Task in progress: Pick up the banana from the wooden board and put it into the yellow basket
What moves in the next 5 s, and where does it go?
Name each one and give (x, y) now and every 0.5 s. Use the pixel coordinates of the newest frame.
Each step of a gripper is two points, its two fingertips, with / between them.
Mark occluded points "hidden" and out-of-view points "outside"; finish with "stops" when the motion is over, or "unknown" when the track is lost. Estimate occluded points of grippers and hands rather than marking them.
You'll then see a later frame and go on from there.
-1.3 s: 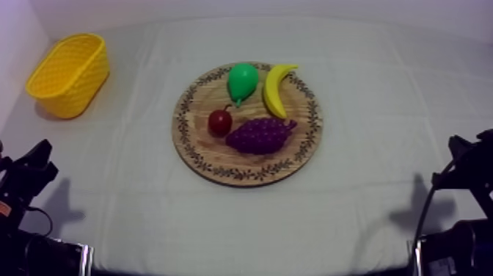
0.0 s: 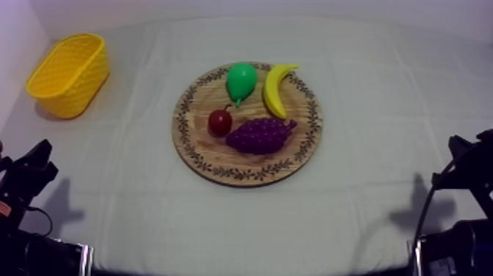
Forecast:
yellow banana: (274, 89) (274, 89) (274, 89) (274, 89) (274, 89) (274, 89) (274, 89) (274, 89) (274, 89) (274, 89) (275, 76)
robot's left gripper: (49, 145)/(49, 145) (40, 121)/(41, 121) (52, 25)/(55, 25) outside outside (257, 29)/(281, 29) (250, 50)/(300, 52) (257, 65)/(303, 68) (258, 74)/(299, 76) (258, 85)/(292, 87) (268, 87)/(284, 87)

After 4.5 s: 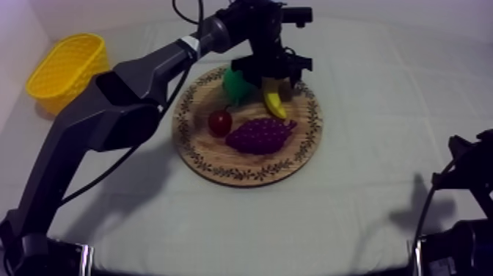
yellow banana: (274, 89) (275, 76) (258, 53) (169, 3) (69, 9) (50, 43) hidden hidden hidden hidden hidden
robot's left gripper: (258, 85)/(292, 87) (268, 87)/(284, 87) (250, 47)/(269, 47) outside (53, 16)/(68, 9) (36, 53)/(49, 47) (40, 59)/(56, 52) (22, 51)/(46, 39) (5, 39)/(17, 31) outside (13, 115)/(13, 115)

